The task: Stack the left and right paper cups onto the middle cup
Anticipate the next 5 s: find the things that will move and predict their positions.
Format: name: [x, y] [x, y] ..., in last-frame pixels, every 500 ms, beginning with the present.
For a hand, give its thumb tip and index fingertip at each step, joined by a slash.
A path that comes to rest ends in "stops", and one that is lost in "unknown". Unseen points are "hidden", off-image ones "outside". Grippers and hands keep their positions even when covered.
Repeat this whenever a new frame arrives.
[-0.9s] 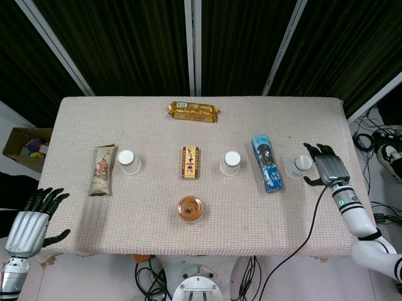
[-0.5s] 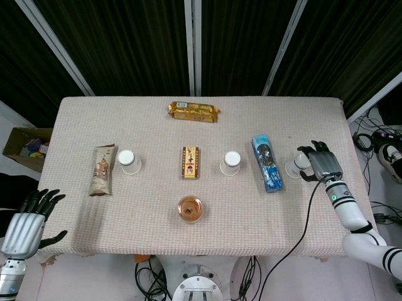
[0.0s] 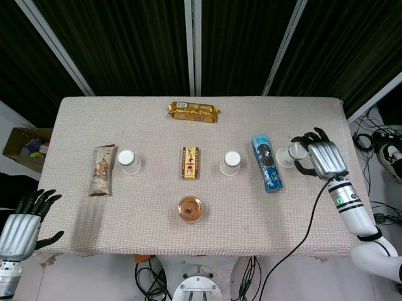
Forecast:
white paper cup: [291, 155] [236, 148] [233, 154] [233, 162] stops
white paper cup: [129, 162] [129, 162] [129, 162] [129, 162] [129, 162] [129, 162] [130, 161] [144, 156] [191, 155] [231, 157] [233, 155]
left robot hand: [63, 232]/[61, 196] [61, 233]/[58, 196] [61, 231]/[58, 195] [69, 223]/[67, 188] [97, 198]/[101, 165] [118, 175]/[125, 147] [125, 166]/[131, 145] [140, 162]/[145, 144] [185, 162]/[194, 143] [227, 164]/[237, 145] [232, 160]/[241, 141]
right robot hand: [295, 161]/[291, 140] [242, 153]/[234, 133] [238, 161]/[229, 140] [244, 174]/[231, 147] [279, 176]/[271, 142] [304, 180]/[302, 142] [310, 184]/[310, 146] [315, 185]/[317, 147] [326, 188]/[333, 149] [339, 197]/[350, 157] [342, 194]/[353, 156]

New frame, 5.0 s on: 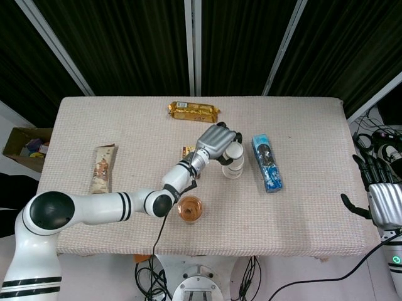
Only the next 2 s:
white paper cup: [233, 155] [234, 156] [231, 164] stops
left robot hand: [232, 160]/[241, 141] [233, 162]/[242, 143] [226, 170]/[237, 149] [201, 164]/[215, 129] [93, 167]/[94, 133]

